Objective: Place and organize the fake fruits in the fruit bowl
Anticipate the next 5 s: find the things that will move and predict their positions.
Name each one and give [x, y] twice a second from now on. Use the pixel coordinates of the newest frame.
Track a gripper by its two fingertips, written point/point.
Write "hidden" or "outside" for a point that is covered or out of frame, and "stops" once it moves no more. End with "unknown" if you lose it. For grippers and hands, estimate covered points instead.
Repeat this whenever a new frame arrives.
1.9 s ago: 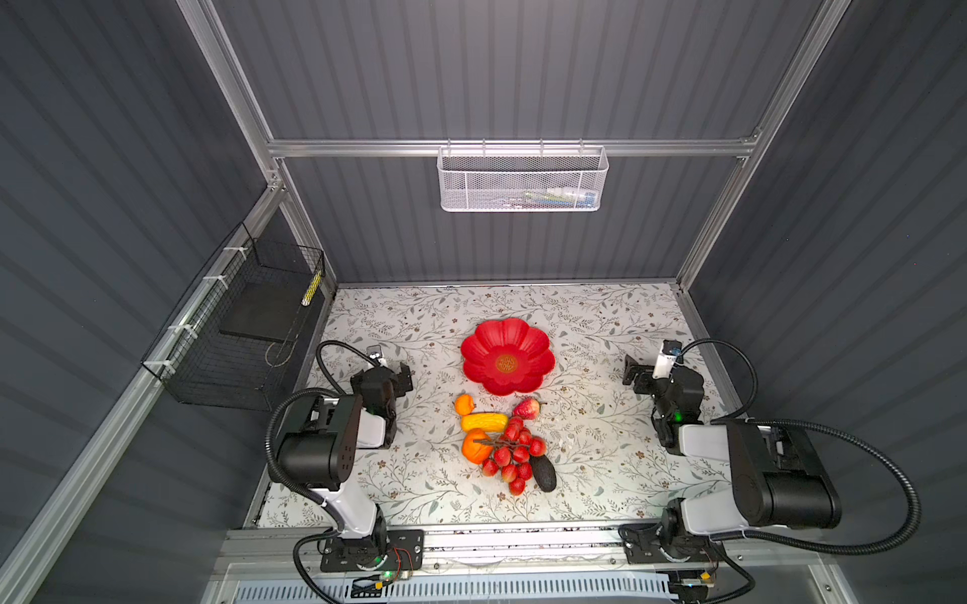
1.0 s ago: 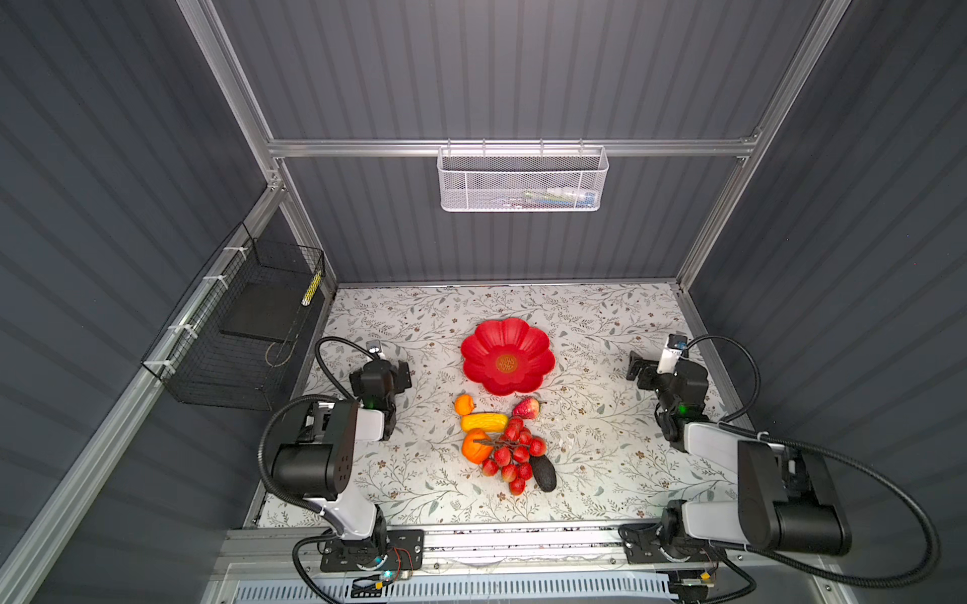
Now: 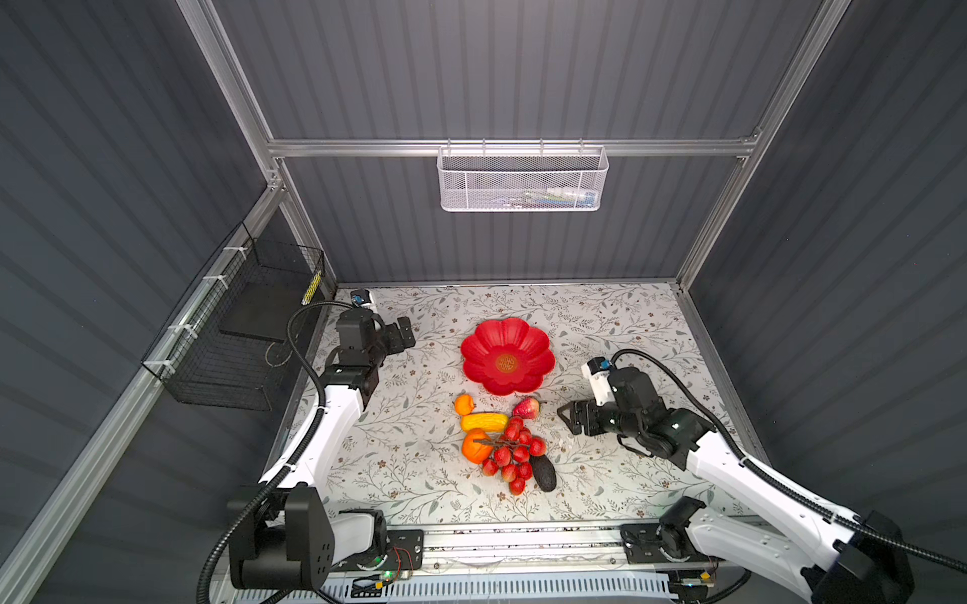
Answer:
dark avocado: [544, 473] [544, 473] [544, 473] [544, 473] [566, 467] [557, 388] [534, 362] [520, 354] stops
robot's left gripper: [370, 328]/[407, 320] [397, 333]/[432, 333] [395, 337]/[430, 337] [391, 332]/[427, 332] [390, 333]/[427, 333] [391, 334]/[427, 333] [391, 334]/[427, 333] [392, 335]/[428, 334] [407, 339]/[439, 339] [440, 390]/[468, 390] [451, 402]/[475, 402]
robot's right gripper: [559, 407]/[583, 401] [543, 470]/[566, 455] [526, 468]/[547, 457] [534, 471]/[552, 461] [557, 480]/[570, 474] [554, 389]/[568, 387] [512, 349]/[524, 345] [511, 355]/[527, 350] [520, 329]/[553, 322] [557, 340]/[590, 340] [561, 342]/[593, 342]

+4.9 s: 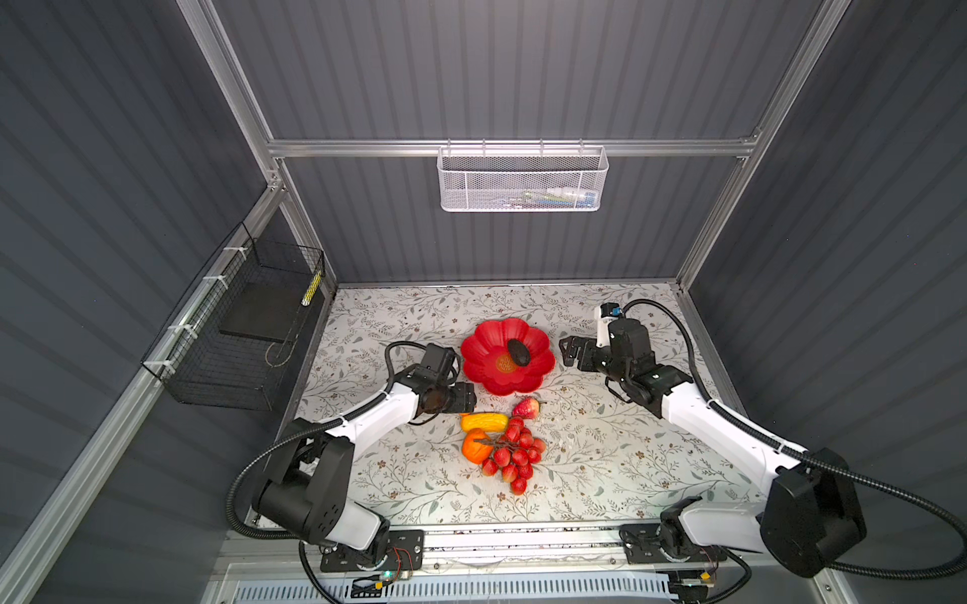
small orange fruit: [464, 403] hidden hidden hidden [502, 361] stops
red-yellow apple: [526, 408] [526, 408] [526, 408] [526, 408] [526, 408] [526, 408] [526, 408] [531, 411] [556, 404] [542, 376] [521, 365]
robot's left gripper: [450, 399]/[476, 398] [456, 405]/[468, 404] [460, 339]/[473, 341] [501, 349]/[511, 353] [495, 351]/[512, 357] [474, 319]/[508, 327] [418, 324]/[459, 322] [401, 330]/[442, 324] [401, 337]/[441, 330] [407, 353]/[446, 348] [427, 384]/[462, 382]
robot's right gripper: [560, 340]/[592, 340] [563, 343]/[595, 344] [565, 345]/[596, 347] [574, 359]/[606, 362] [571, 373]/[601, 376] [541, 398]/[566, 402] [518, 397]/[540, 403] [522, 400]/[536, 404] [553, 391]/[566, 394] [529, 349]/[544, 348] [511, 354]/[526, 351]

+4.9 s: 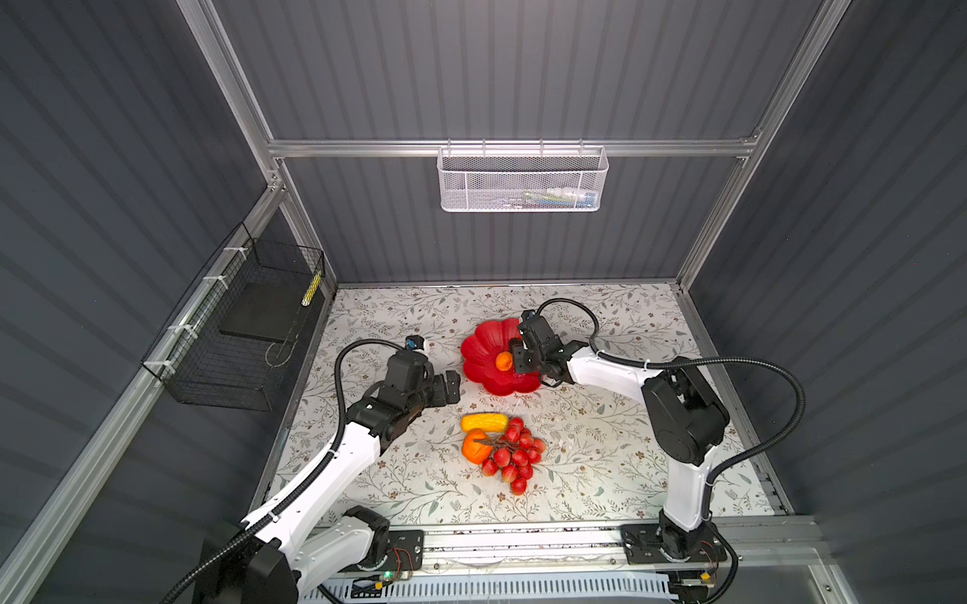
large orange: [478, 445] [478, 445] [478, 447] [476, 450] [476, 450] [452, 420] [474, 377] [486, 363] [486, 365] [486, 365] hidden
robot's left gripper: [423, 379]/[458, 377] [444, 401]/[473, 401] [459, 426]/[486, 425] [464, 441]/[491, 440] [468, 442]/[488, 441] [443, 414]/[465, 414] [479, 353]/[499, 356] [479, 350]/[499, 352] [460, 337]/[487, 345] [456, 389]/[477, 406] [470, 405]/[488, 425]
robot's right gripper: [512, 352]/[525, 349] [510, 350]/[534, 347] [537, 332]/[570, 331] [546, 337]/[579, 338] [550, 340]/[582, 343] [551, 338]/[583, 341] [564, 344]/[596, 347] [570, 347]/[603, 350] stops

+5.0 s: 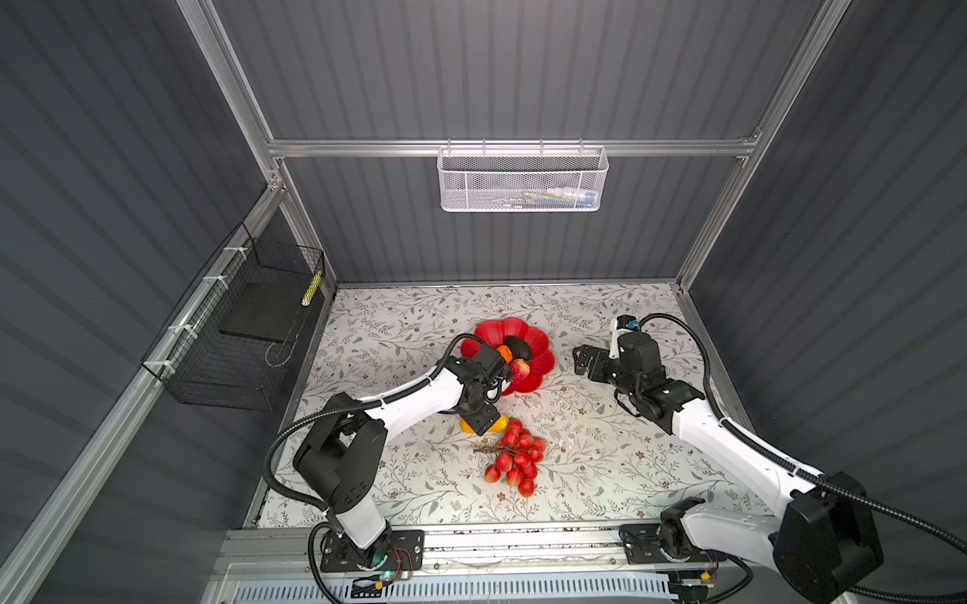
long yellow fruit: [485, 424] [483, 420] [474, 415] [485, 381] [515, 366] [516, 371] stops
robot's left gripper: [470, 405]/[488, 424] [478, 412]/[487, 423] [472, 414]/[479, 422] [479, 367]/[487, 376] [510, 359]/[515, 367] [510, 356]/[519, 373] [496, 321]/[519, 345] [395, 319]/[435, 319] [398, 328]/[434, 326] stops
robot's right gripper: [574, 348]/[607, 352] [577, 348]/[610, 352] [574, 349]/[606, 353] [575, 348]/[607, 353] [589, 346]/[621, 352] [592, 347]/[624, 354] [587, 351]/[618, 355] [520, 404]/[541, 381] [481, 452]/[488, 425] [473, 455]/[477, 436] [476, 441]/[476, 439]

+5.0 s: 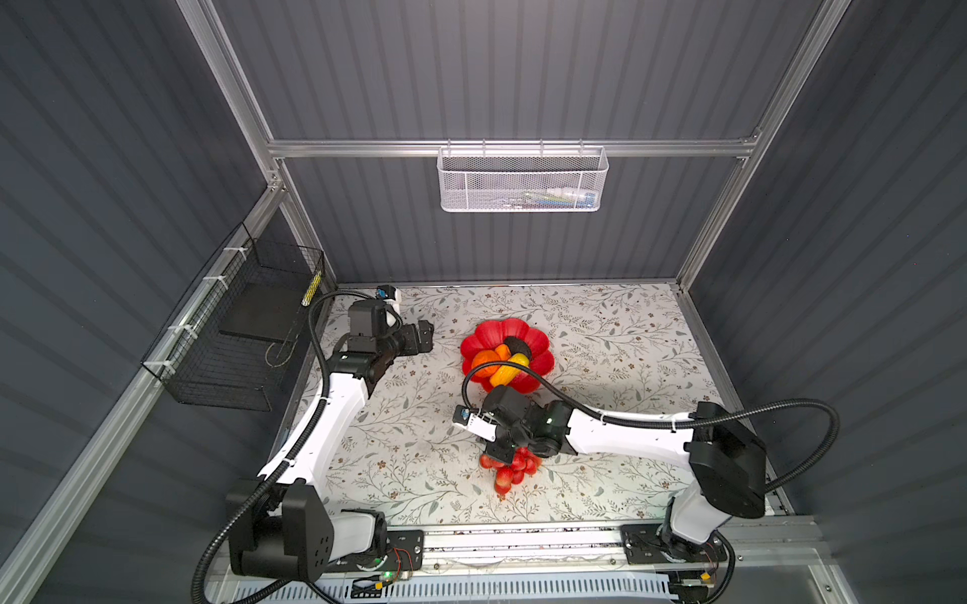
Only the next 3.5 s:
bunch of red berries: [511, 462] [543, 422] [552, 367] [545, 344] [530, 338] stops
robot's left gripper: [395, 329]/[431, 327] [395, 330]/[431, 328] [395, 330]/[431, 328] [394, 329]/[430, 326] [394, 328]/[430, 326] [390, 327]/[427, 324] [366, 366]/[405, 362] [378, 374]/[412, 372]
robot's right gripper: [476, 439]/[476, 437] [510, 396]/[511, 395] [535, 328]/[536, 327] [525, 304]/[525, 303] [490, 331]/[496, 319] [503, 303]/[527, 277] [628, 343]/[669, 343] [635, 359]/[672, 364]

